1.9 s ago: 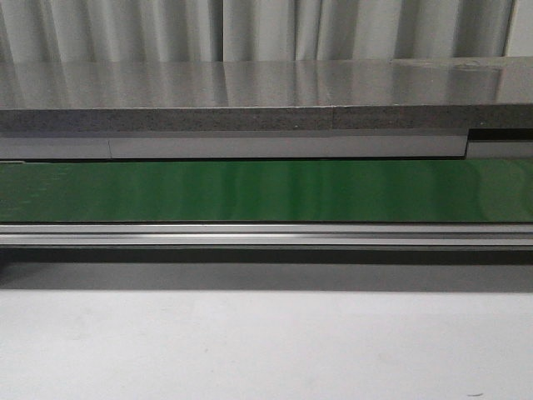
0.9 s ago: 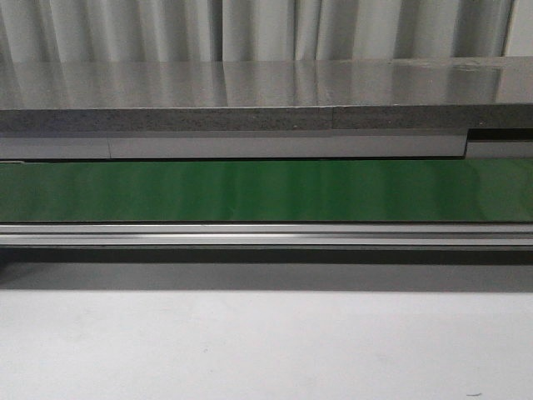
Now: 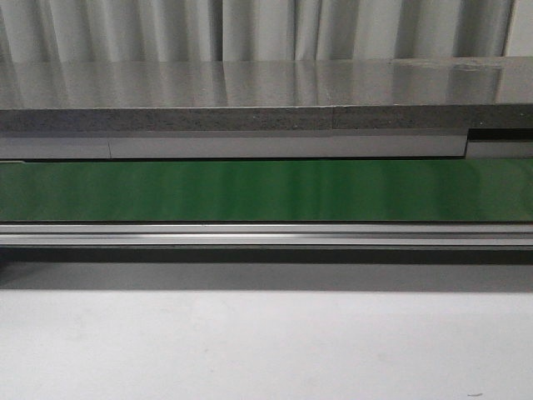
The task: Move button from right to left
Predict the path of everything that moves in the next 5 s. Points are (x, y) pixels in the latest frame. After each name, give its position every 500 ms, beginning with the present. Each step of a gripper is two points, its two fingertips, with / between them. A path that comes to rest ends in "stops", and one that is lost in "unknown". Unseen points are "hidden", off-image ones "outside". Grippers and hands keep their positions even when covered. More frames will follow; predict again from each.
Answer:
yellow push button: hidden hidden hidden hidden (527, 170) (499, 173) (462, 174) (426, 174) (386, 174) (348, 174) (310, 174)

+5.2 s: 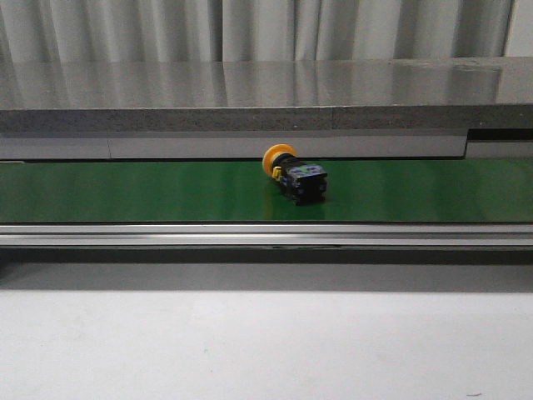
yellow push button: (295, 174) (258, 174) (223, 174) (186, 174) (149, 174) (112, 175) (92, 175) (79, 174) hidden hidden hidden
black gripper: outside outside outside (23, 92)/(63, 66) (57, 134)/(148, 114) (58, 172)/(147, 159) (59, 179)/(125, 171) (60, 179)/(103, 175) outside outside outside

